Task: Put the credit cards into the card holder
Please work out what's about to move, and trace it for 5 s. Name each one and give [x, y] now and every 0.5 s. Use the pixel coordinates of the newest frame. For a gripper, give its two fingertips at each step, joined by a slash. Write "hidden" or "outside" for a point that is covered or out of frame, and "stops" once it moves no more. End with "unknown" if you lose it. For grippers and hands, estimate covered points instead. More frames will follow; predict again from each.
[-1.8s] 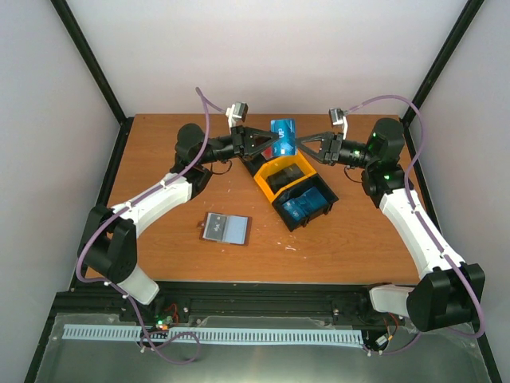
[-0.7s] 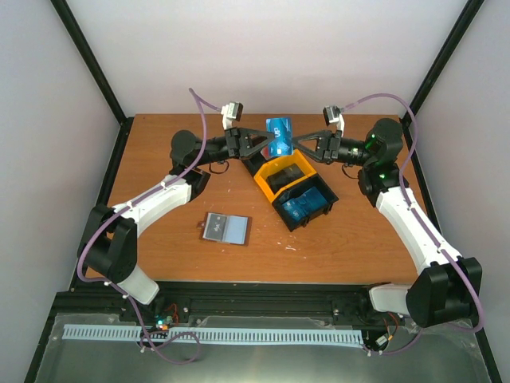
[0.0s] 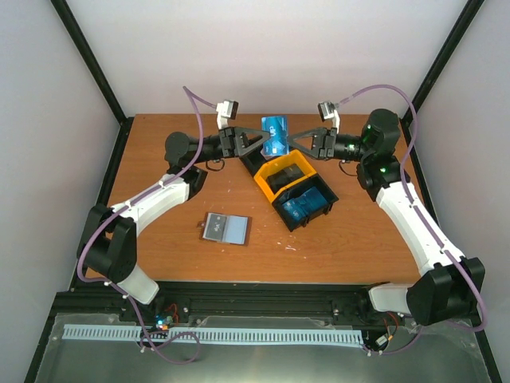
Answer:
blue credit card: [274, 136] [277, 136] [274, 136] [272, 146] [263, 161] [231, 195] [211, 222] [200, 229] [196, 230] [201, 235] [203, 237]
blue credit card: [276, 136] [277, 136] [276, 136] [287, 136] [294, 144] [271, 184] [241, 216] [230, 222] [229, 220] [230, 223] [240, 227]
robot's left gripper: [270, 136]/[270, 136] [273, 138]/[272, 138] [269, 136]/[269, 136] [269, 144]/[269, 144] [261, 157]/[261, 157] [216, 217]/[216, 217] [202, 228]/[202, 228] [198, 226]/[198, 226] [190, 226]/[191, 226] [200, 232]/[200, 232] [202, 234]/[202, 234]
robot's right gripper: [287, 140]/[287, 140] [280, 139]/[280, 139] [280, 136]/[280, 137] [288, 131]/[288, 131] [301, 141]/[302, 141] [256, 206]/[257, 206] [236, 223]/[237, 223] [232, 221]/[233, 221] [230, 220]/[231, 220] [229, 220]/[230, 220] [242, 227]/[242, 227]

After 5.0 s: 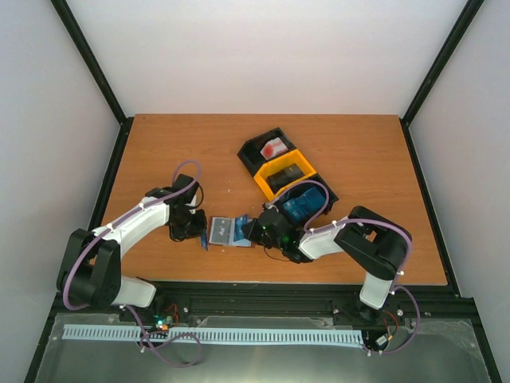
blue credit card: [241, 227] [238, 228] [235, 227] [236, 227] [231, 228] [226, 230] stops
robot's right gripper: [242, 227]/[242, 227] [239, 228]/[239, 228] [237, 227]/[237, 228] [237, 226]/[237, 227] [232, 227]/[233, 227] [224, 230]/[227, 232] [216, 228]/[228, 233] [218, 232]/[234, 234] [220, 231]/[236, 232] [218, 232]/[235, 233] [214, 234]/[229, 235]

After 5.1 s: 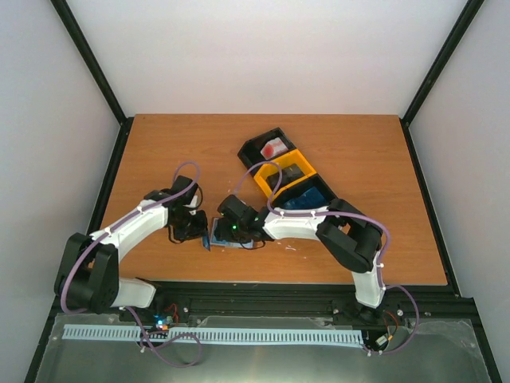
blue credit card: [206, 238] [208, 219] [222, 219] [225, 233] [229, 234] stops
robot's left gripper: [204, 235]/[204, 235] [206, 217]/[206, 217] [220, 218]/[221, 218] [223, 231]/[223, 231] [227, 234]/[227, 234] [227, 232]/[227, 232] [230, 231]/[230, 230] [229, 230]/[230, 230] [231, 229]/[231, 229] [232, 233]/[232, 233] [228, 233]/[229, 233]
robot's right gripper: [215, 233]/[230, 234] [238, 210]/[253, 213] [250, 236]/[263, 236] [250, 239]/[262, 239] [250, 241]/[260, 241] [252, 241]/[260, 241] [252, 241]/[260, 241] stops

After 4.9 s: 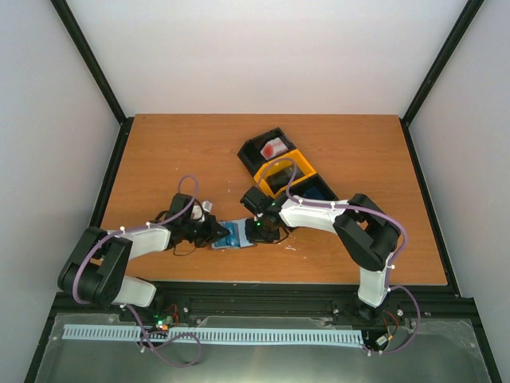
blue credit card: [230, 235] [229, 234] [224, 234] [224, 235] [229, 235] [227, 235] [224, 235] [221, 233] [220, 231] [223, 228] [223, 227]
open brown card holder: [233, 234] [232, 233] [227, 234] [226, 234] [226, 234] [225, 234] [225, 234] [225, 233] [224, 231] stops
robot's left gripper: [229, 233]/[229, 233] [227, 233]/[227, 232] [220, 234]/[228, 228] [214, 238]/[225, 230] [221, 236]/[231, 229] [213, 236]/[224, 230] [211, 237]/[217, 234] [212, 240]/[216, 238] [212, 239]/[216, 237] [212, 239]/[218, 236] [213, 239]/[221, 233]
robot's right gripper: [249, 241]/[256, 241] [248, 240]/[254, 240] [245, 239]/[252, 240] [244, 239]/[251, 239] [244, 239]/[251, 239] [244, 239]/[251, 239] [229, 245]/[234, 244] [223, 255]/[227, 254] [226, 247]/[229, 245] [233, 235]/[240, 233] [236, 228]/[247, 227]

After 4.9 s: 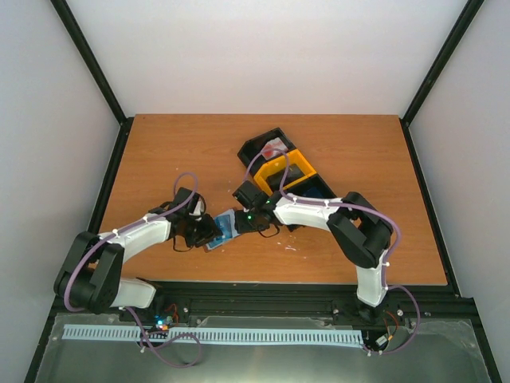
robot's left gripper: [213, 239]/[221, 233] [216, 237]/[225, 232] [217, 236]/[226, 230] [213, 237]/[218, 233] [212, 238]/[215, 236] [213, 239]/[216, 237] [213, 239]/[219, 234] [214, 235]/[219, 231] [217, 233]/[221, 229] [217, 233]/[217, 233] [210, 232]/[210, 232]
robot's right gripper: [236, 227]/[247, 225] [235, 231]/[244, 230] [237, 229]/[246, 228] [224, 241]/[226, 241] [224, 241]/[225, 241] [225, 228]/[226, 228] [234, 216]/[243, 214] [237, 221]/[242, 220] stops

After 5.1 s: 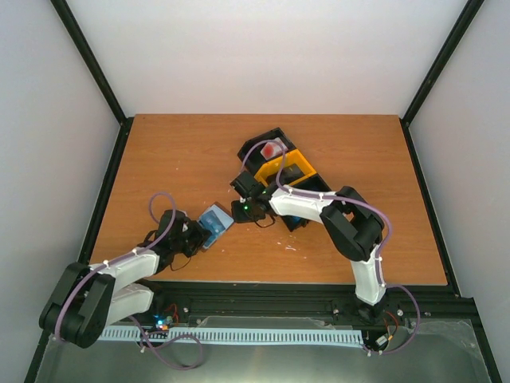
blue credit card: [213, 224] [211, 226] [210, 228] [215, 227] [226, 225] [231, 225] [231, 225] [230, 226] [234, 225] stops
blue credit card: [207, 232] [206, 235] [205, 237] [208, 235] [218, 232] [221, 230] [221, 229] stops
open brown card holder: [213, 226] [212, 228] [210, 231] [215, 230] [227, 227] stops
robot's left gripper: [209, 233]/[209, 232] [208, 236]/[208, 236] [208, 237]/[208, 237] [209, 233]/[209, 233] [221, 232]/[221, 232] [226, 232]/[226, 232] [225, 232]/[225, 232] [225, 234]/[225, 234] [228, 232]/[230, 231] [218, 229]/[228, 222] [225, 225]/[235, 220]
robot's right gripper: [235, 217]/[240, 217] [222, 217]/[229, 215] [227, 217]/[228, 217] [244, 230]/[245, 230] [229, 210]/[236, 208] [238, 217]/[245, 215] [246, 217]/[246, 217] [246, 219]/[247, 219] [245, 217]/[250, 218] [249, 218]/[259, 218] [246, 222]/[256, 222]

